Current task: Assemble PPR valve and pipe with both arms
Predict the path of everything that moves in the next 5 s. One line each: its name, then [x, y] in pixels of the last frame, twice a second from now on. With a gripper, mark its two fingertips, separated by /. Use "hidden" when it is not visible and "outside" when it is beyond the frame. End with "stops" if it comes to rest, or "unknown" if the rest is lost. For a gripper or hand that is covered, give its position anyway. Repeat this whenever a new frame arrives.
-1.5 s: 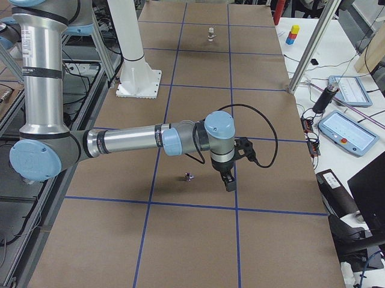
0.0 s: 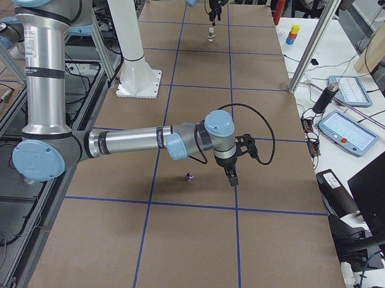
white PPR valve: [211, 35] [211, 35] [211, 35] [211, 35] [211, 35] [211, 35] [211, 40] [212, 51] [211, 63] [209, 74] [207, 80]
robot's left gripper: [217, 24]/[212, 29] [215, 29]/[210, 34] [214, 32]/[208, 37] [212, 34]/[208, 38] [211, 35]/[208, 38] [211, 36]/[208, 38] [213, 36]/[210, 39] [215, 47]/[213, 50] [207, 66]/[205, 70] [207, 78]/[206, 82] [207, 79]/[206, 83]

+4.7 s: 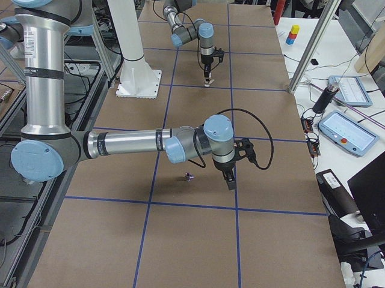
robot's left gripper: [207, 79]/[206, 83] [207, 79]/[206, 83] [205, 80]/[203, 85] [205, 77]/[203, 85] [207, 58]/[203, 65] [221, 24]/[215, 31] outside outside outside stops
robot's right gripper: [224, 167]/[231, 186] [224, 167]/[231, 186] [225, 167]/[231, 186] [224, 168]/[231, 187] [224, 167]/[231, 186] [222, 160]/[227, 179] [209, 151]/[212, 170] [201, 155]/[204, 172] [195, 164]/[199, 180] [189, 168]/[192, 183] [189, 170]/[191, 179]

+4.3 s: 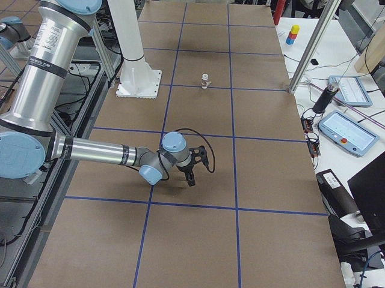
small chrome pipe fitting: [189, 177] [189, 177] [189, 177] [190, 176] [191, 175] [197, 168] [209, 152] [222, 130] [220, 112] [217, 94] [215, 76]
robot's right gripper: [190, 167]/[194, 183] [189, 170]/[191, 180] [189, 170]/[191, 179] [189, 171]/[191, 179] [189, 173]/[191, 178] [196, 165]/[198, 169] [209, 152]/[210, 156] [223, 127]/[224, 130] [226, 94]/[226, 97] [224, 77]/[223, 80] [216, 72]/[214, 75]

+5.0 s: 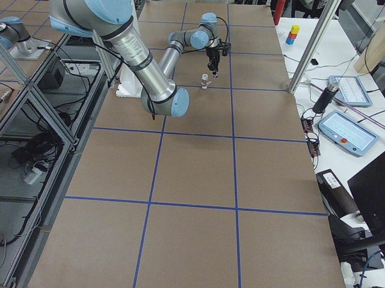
small chrome pipe fitting: [215, 76] [211, 73] [207, 71] stops
robot's right gripper: [216, 72]/[214, 75] [210, 71]/[208, 73] stops

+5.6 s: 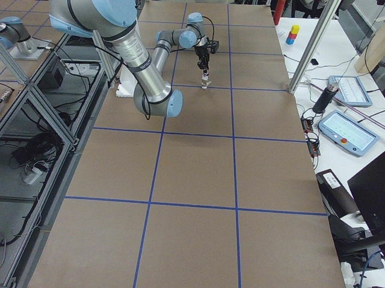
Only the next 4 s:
robot's right gripper: [207, 70]/[205, 73] [208, 66]/[204, 75] [214, 64]/[210, 73] [236, 70]/[234, 80] [246, 104]/[250, 117] [232, 154]/[239, 171] [220, 185]/[224, 206] [218, 183]/[221, 205] [215, 185]/[218, 207]

